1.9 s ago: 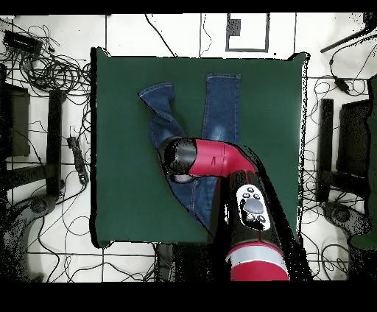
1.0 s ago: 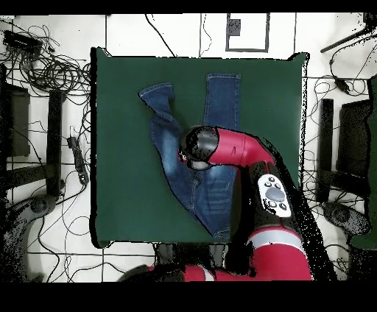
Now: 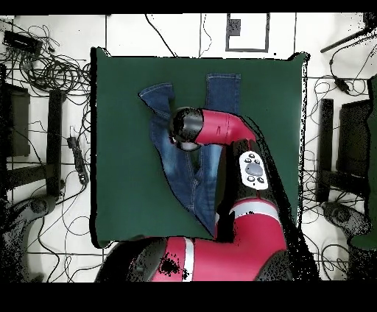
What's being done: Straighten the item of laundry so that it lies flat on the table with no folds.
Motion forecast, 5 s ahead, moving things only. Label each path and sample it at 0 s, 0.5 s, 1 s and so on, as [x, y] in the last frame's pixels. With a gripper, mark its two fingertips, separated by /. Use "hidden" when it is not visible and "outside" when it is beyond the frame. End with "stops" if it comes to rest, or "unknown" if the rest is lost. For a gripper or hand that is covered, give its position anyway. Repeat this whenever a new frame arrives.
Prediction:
gripper: [180, 138]/[191, 136] [172, 133]/[183, 131] [161, 133]/[172, 131] [159, 134]/[169, 132] [159, 132]/[170, 131] [164, 131]/[166, 130] stops

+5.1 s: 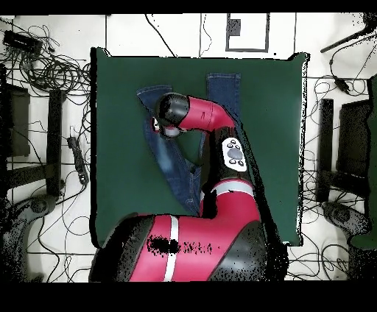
gripper: [166, 129]/[166, 129] [177, 126]/[177, 126] [188, 126]/[188, 126] [188, 126]/[188, 126] [188, 125]/[188, 125] [189, 122]/[189, 122] [194, 120]/[198, 121] [192, 120]/[203, 120] [186, 112]/[198, 111] [179, 103]/[191, 101] [179, 105]/[190, 102]

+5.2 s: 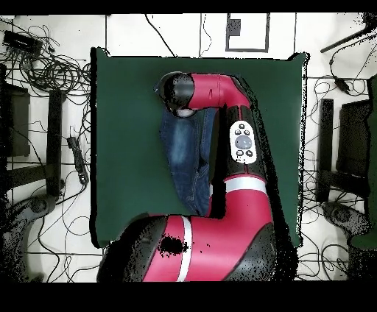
gripper: [178, 106]/[190, 103] [174, 112]/[185, 110] [169, 111]/[180, 109] [167, 110]/[177, 108] [163, 107]/[175, 105] [161, 101]/[173, 99] [163, 91]/[175, 88] [163, 91]/[175, 88] [163, 92]/[175, 89] [159, 97]/[171, 94] [154, 103]/[165, 100]

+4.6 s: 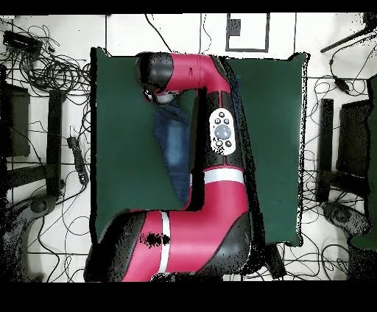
gripper: [159, 97]/[170, 94] [154, 103]/[165, 100] [161, 100]/[162, 100] [161, 99]/[161, 99] [163, 98]/[163, 98] [173, 94]/[173, 94] [173, 93]/[173, 93] [172, 93]/[172, 93] [173, 93]/[173, 93] [175, 90]/[175, 90] [177, 88]/[177, 88]

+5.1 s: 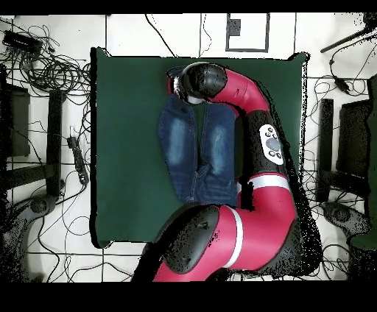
gripper: [179, 87]/[179, 87] [181, 87]/[181, 87] [184, 88]/[184, 88] [186, 86]/[186, 86] [187, 86]/[187, 86] [190, 86]/[190, 86] [194, 88]/[194, 88] [200, 88]/[200, 88] [206, 88]/[206, 88] [207, 88]/[211, 88] [213, 89]/[224, 89]

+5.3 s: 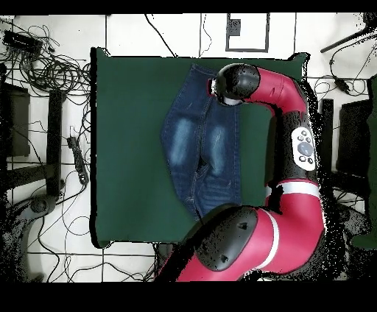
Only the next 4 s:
gripper: [213, 89]/[224, 89] [204, 92]/[216, 91] [198, 85]/[210, 83] [201, 84]/[214, 82] [203, 92]/[216, 90] [201, 98]/[214, 95] [200, 106]/[212, 103] [200, 115]/[212, 112] [201, 121]/[213, 118]

